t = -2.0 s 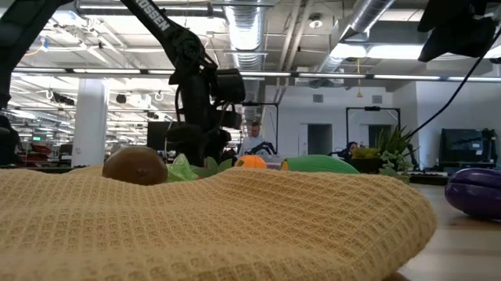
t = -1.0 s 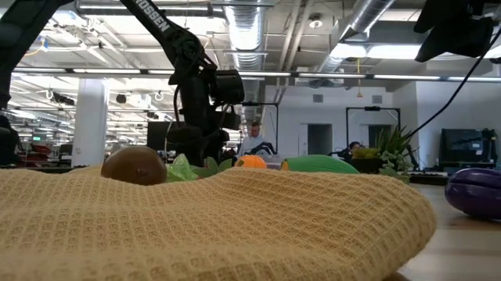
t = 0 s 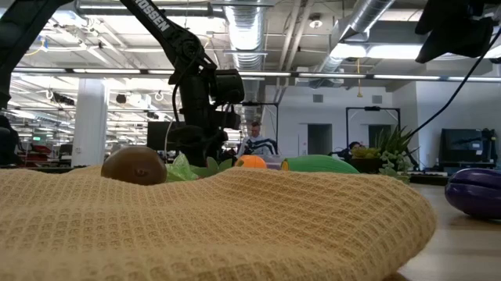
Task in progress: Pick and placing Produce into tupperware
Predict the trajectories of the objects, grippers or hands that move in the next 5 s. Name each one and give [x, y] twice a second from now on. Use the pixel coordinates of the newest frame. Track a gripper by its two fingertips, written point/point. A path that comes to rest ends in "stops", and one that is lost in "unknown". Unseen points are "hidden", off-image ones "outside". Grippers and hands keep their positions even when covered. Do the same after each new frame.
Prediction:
pink striped toy onion: hidden hidden hidden [264, 114] [280, 104] [282, 110] [284, 129] [285, 141] [280, 146] [274, 150] [272, 156]
robot's left gripper: [213, 176]/[203, 179] [220, 171]/[213, 171] [249, 138]/[245, 133] [274, 120]/[272, 115] [284, 111]/[285, 106] [287, 113]/[288, 108] [291, 135]/[294, 131] [289, 147]/[294, 145] [286, 149]/[291, 148] [276, 155]/[279, 156] [276, 155]/[280, 156]

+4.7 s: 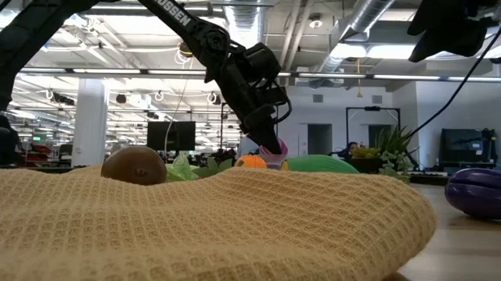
pink striped toy onion: [273, 151] [272, 160] stops
robot's left gripper: [276, 155]/[280, 156] [277, 154]/[281, 155] [276, 154]/[282, 155] [284, 123]/[290, 120] [270, 107]/[270, 90] [261, 67]/[256, 43] [223, 13]/outside [165, 20]/outside [149, 44]/[157, 21] [149, 47]/[157, 25] [149, 47]/[158, 25]
robot's right gripper: [411, 34]/[412, 61] [411, 34]/[412, 61] [411, 34]/[412, 61] [411, 35]/[411, 62] [412, 54]/[412, 72] [415, 66]/[413, 77] [422, 99]/[421, 115] [415, 131]/[417, 142] [397, 138]/[408, 155] [378, 134]/[389, 149] [365, 126]/[380, 144]

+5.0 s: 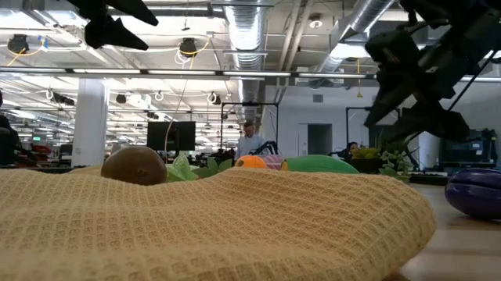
red toy strawberry: [390, 185] [390, 185] [390, 185] [390, 185] [391, 185] [392, 185] [393, 183] [394, 181] [377, 142] [336, 76] [321, 82]
robot's right gripper: [365, 126]/[380, 144] [375, 137]/[396, 156] [375, 161]/[398, 179] [370, 180]/[394, 194] [378, 185]/[397, 195] [377, 185]/[398, 196] [380, 186]/[397, 195] [380, 181]/[396, 190] [367, 141]/[382, 156] [322, 58]/[329, 80] [309, 68]/[317, 84]

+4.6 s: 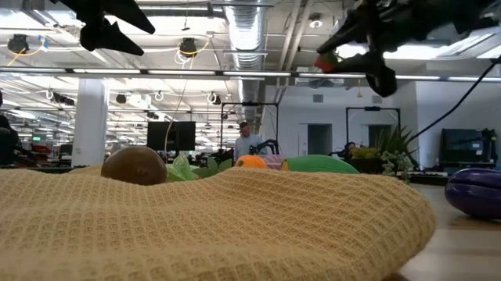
red toy strawberry: [326, 62] [319, 87] [312, 112] [306, 133] [303, 140] hidden hidden hidden hidden hidden hidden
robot's left gripper: [145, 53]/[154, 33] [144, 53]/[155, 33] [144, 53]/[155, 33] [144, 53]/[156, 34] [146, 57]/[158, 39] [151, 65]/[164, 49] [150, 62]/[163, 47] [149, 64]/[161, 49] [145, 70]/[143, 46] [148, 81]/[115, 45] [161, 112]/[102, 93]
robot's right gripper: [317, 52]/[323, 72] [307, 78]/[316, 92] [295, 112]/[306, 123] [294, 128]/[305, 138] [295, 129]/[307, 139] [291, 121]/[304, 134] [328, 110]/[335, 121] [366, 120]/[369, 130] [382, 119]/[386, 130] [401, 120]/[404, 133] [443, 129]/[444, 141]

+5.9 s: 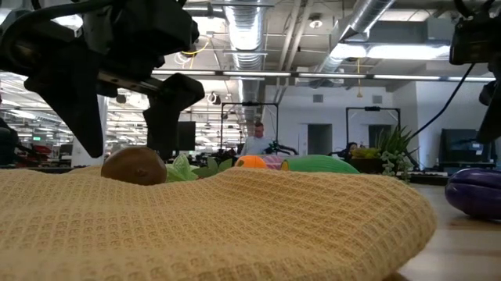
brown toy kiwi: [135, 169] [133, 169] [134, 169] [138, 169] [176, 143] [223, 112] [250, 96] [264, 91] [280, 86] [291, 141] [290, 144]
robot's left gripper: [165, 159]/[99, 157] [168, 172]/[97, 172] [161, 182]/[96, 183] [154, 182]/[107, 182] [179, 163]/[144, 160] [235, 115]/[215, 111] [270, 94]/[266, 93] [276, 92]/[279, 92] [280, 90]/[285, 89] [290, 144]/[296, 144] [288, 147]/[295, 148]
robot's right gripper: [485, 133]/[482, 142] [480, 132]/[477, 141] [483, 131]/[481, 141] [483, 131]/[480, 141] [483, 133]/[480, 141] [477, 132]/[475, 140] [470, 129]/[468, 137] [457, 125]/[458, 133] [437, 122]/[442, 130] [428, 120]/[435, 129] [427, 118]/[433, 128]

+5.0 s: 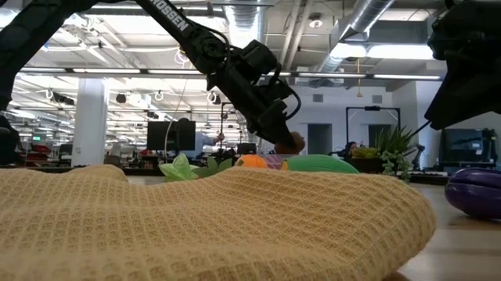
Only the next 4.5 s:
robot's left gripper: [288, 147]/[295, 148] [287, 148]/[295, 149] [284, 136]/[291, 134] [235, 110]/[231, 94] [223, 76]/[214, 46] [202, 15]/outside outside outside outside outside
robot's right gripper: [427, 118]/[433, 128] [426, 117]/[432, 127] [426, 117]/[432, 127] [423, 124]/[428, 130] [394, 120]/[393, 126] [383, 138]/[382, 145] [373, 176]/[371, 179] [356, 185]/[357, 187] [354, 184]/[355, 187] [352, 183]/[353, 185]

